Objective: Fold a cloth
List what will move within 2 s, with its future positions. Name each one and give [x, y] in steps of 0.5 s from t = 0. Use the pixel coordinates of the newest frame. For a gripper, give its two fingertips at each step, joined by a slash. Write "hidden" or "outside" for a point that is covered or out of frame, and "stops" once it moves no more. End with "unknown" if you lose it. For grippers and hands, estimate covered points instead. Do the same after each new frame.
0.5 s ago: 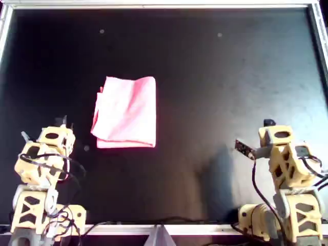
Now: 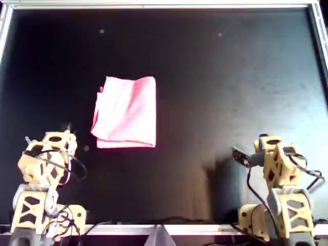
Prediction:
left gripper: [70, 128]/[69, 124] [69, 138]/[67, 136] [63, 163]/[60, 161] [59, 169]/[57, 168] [59, 169]/[57, 168]
right gripper: [260, 138]/[263, 136] [262, 138]/[265, 136] [258, 156]/[261, 154] [256, 160]/[259, 158] [256, 160]/[259, 158]

